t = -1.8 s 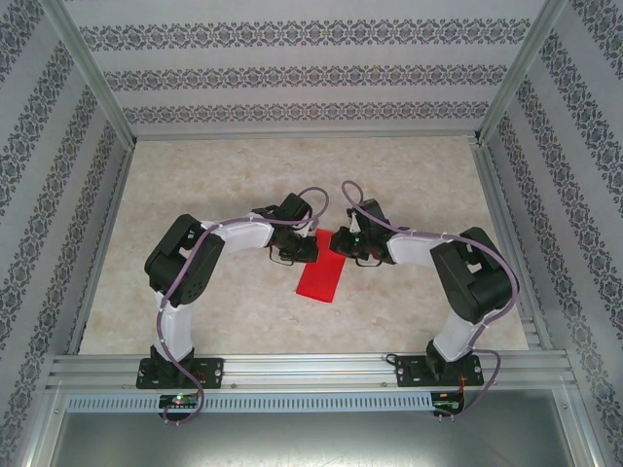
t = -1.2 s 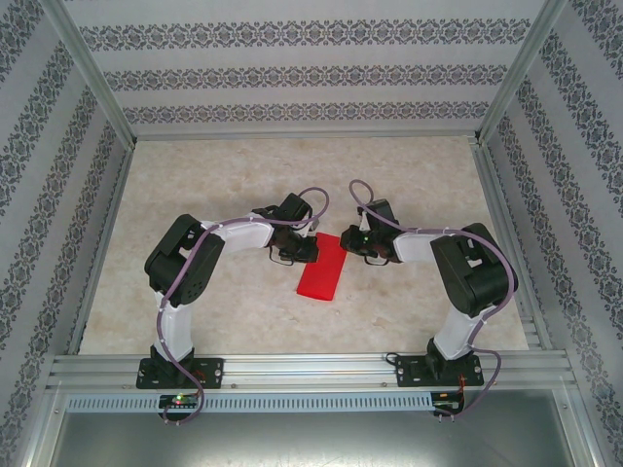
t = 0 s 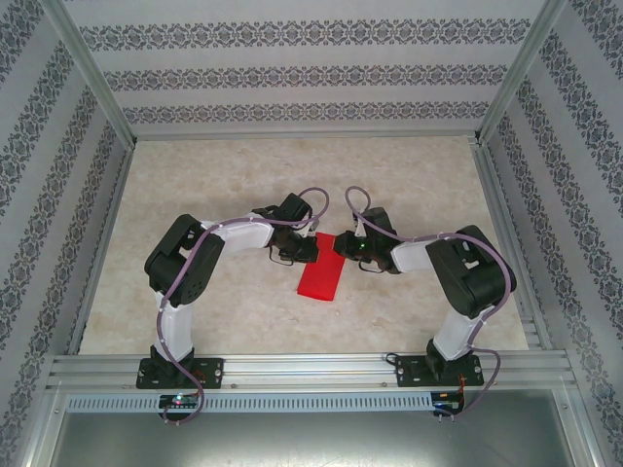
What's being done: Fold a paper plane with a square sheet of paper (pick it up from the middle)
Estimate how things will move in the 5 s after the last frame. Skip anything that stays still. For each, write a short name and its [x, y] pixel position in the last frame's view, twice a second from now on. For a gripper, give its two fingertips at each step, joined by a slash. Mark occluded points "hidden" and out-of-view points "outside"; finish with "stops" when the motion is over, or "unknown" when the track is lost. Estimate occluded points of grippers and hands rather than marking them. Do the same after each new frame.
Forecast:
robot's right gripper: [336, 245]/[337, 246] [347, 242]/[349, 243] [332, 260]/[334, 261] [332, 266]/[333, 266] [339, 286]/[341, 287] [322, 273]/[324, 274] [315, 282]/[317, 282] [316, 298]/[318, 298] [317, 311]/[320, 311] [340, 271]/[347, 274] [345, 265]/[355, 272]

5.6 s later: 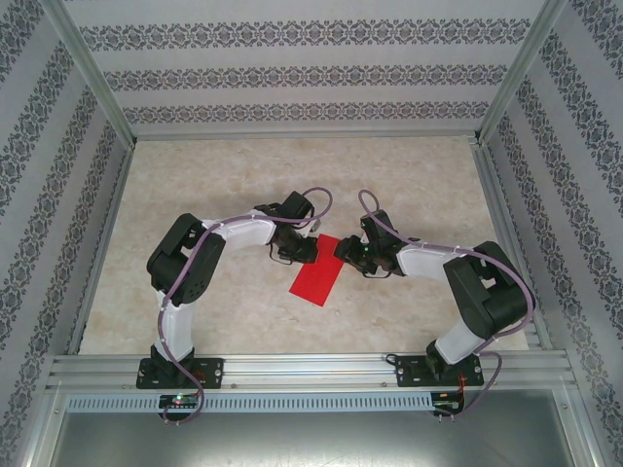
red folded paper sheet: [320, 269] [320, 269] [320, 269] [319, 269] [317, 268] [314, 268] [312, 255] [308, 232] [307, 219] stops
robot's left gripper: [310, 261]/[312, 262] [309, 261]/[312, 262] [309, 261]/[312, 262] [309, 261]/[312, 262] [309, 261]/[314, 262] [300, 262]/[312, 263] [280, 250]/[300, 250] [275, 253]/[293, 249] [282, 247]/[296, 242] stops
robot's right gripper: [337, 254]/[346, 260] [340, 249]/[349, 256] [338, 248]/[347, 254] [333, 247]/[342, 253] [328, 250]/[333, 254] [327, 251]/[327, 251] [321, 236]/[321, 236] [320, 212]/[320, 212] [320, 201]/[320, 201] [324, 198]/[324, 198] [327, 198]/[327, 198]

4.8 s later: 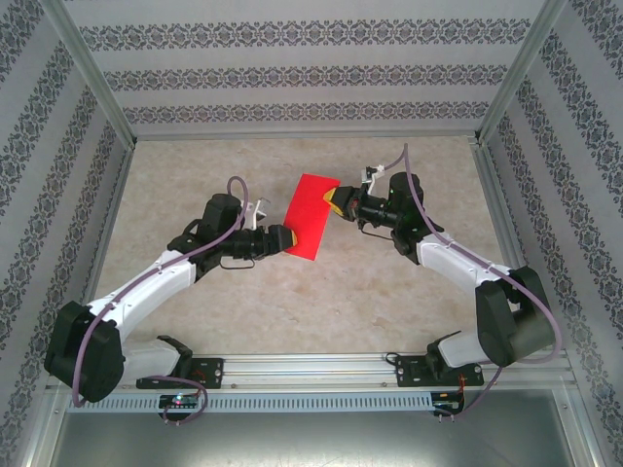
red folded paper sheet: [310, 216] [311, 216] [312, 212] [313, 215] [312, 219] [311, 226] [311, 241] [314, 253] [321, 259] stops
robot's left gripper: [284, 246]/[297, 241] [285, 242]/[297, 237] [291, 234]/[301, 230] [288, 236]/[298, 233] [286, 238]/[290, 237] [285, 246]/[286, 246] [291, 259]/[293, 258] [297, 270]/[300, 270] [304, 274]/[306, 273] stops
robot's right gripper: [325, 197]/[325, 197] [327, 198]/[327, 198] [332, 196]/[332, 196] [332, 199]/[332, 199] [332, 203]/[332, 203] [329, 209]/[329, 209] [324, 224]/[324, 224] [323, 234]/[325, 236] [329, 239]/[338, 244] [344, 233]/[354, 236] [339, 251]/[343, 252]

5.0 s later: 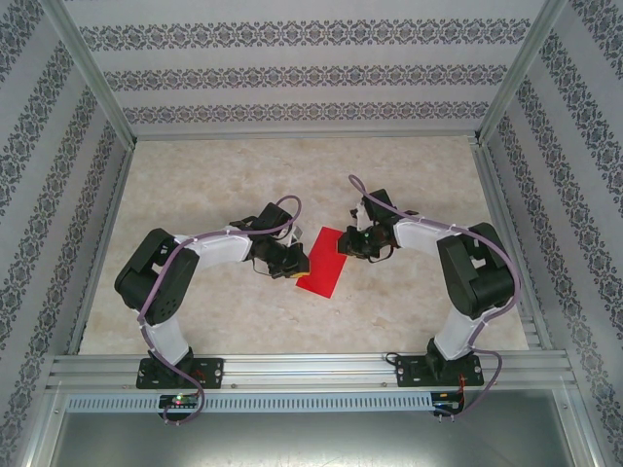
robot's left gripper: [308, 274]/[309, 273] [311, 271]/[313, 270] [321, 266]/[323, 265] [326, 265]/[328, 265] [326, 266]/[328, 265] [323, 266]/[326, 265] [322, 265]/[325, 265] [322, 265]/[333, 261] [322, 265]/[330, 263] [322, 266]/[326, 265] [322, 266]/[325, 265]
robot's right gripper: [339, 251]/[343, 252] [341, 253]/[344, 254] [341, 253]/[343, 254] [339, 254]/[342, 254] [340, 254]/[342, 254] [340, 254]/[342, 254] [340, 254]/[342, 254] [339, 255]/[341, 255] [339, 253]/[341, 254] [335, 252]/[336, 253] [331, 260]/[331, 260]

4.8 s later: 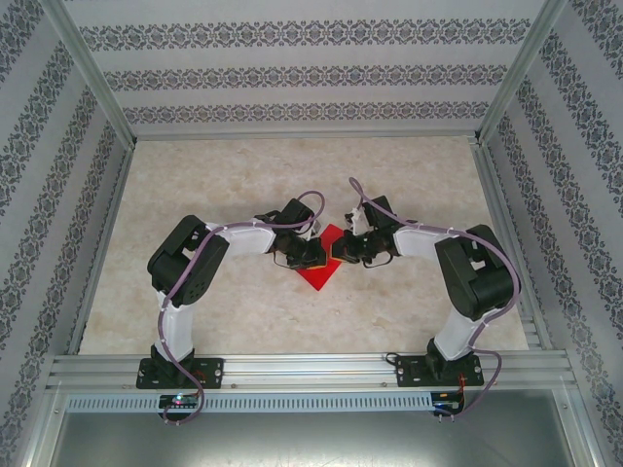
robot's left gripper: [322, 266]/[325, 265] [322, 266]/[325, 265] [323, 266]/[326, 265] [322, 270]/[325, 270] [322, 281]/[325, 280] [321, 285]/[324, 284] [320, 291]/[323, 291] [320, 297]/[324, 297] [322, 270]/[325, 270] [317, 264]/[321, 263] [318, 264]/[321, 263]

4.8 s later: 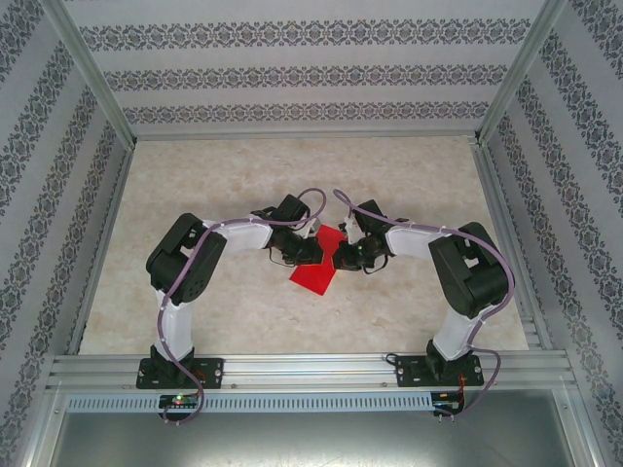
robot's left gripper: [317, 263]/[321, 263] [318, 264]/[321, 264] [319, 265]/[322, 264] [319, 265]/[322, 265] [319, 265]/[322, 265] [319, 266]/[322, 266] [319, 266]/[322, 266] [319, 266]/[322, 265] [318, 265]/[320, 265] [311, 258]/[314, 257] [307, 248]/[311, 247]
robot's right gripper: [335, 267]/[335, 267] [331, 261]/[334, 262] [321, 282]/[322, 283] [320, 291]/[321, 291] [320, 295]/[321, 295] [322, 299]/[322, 299] [321, 288]/[321, 288] [320, 291]/[321, 291] [322, 292]/[322, 292] stops

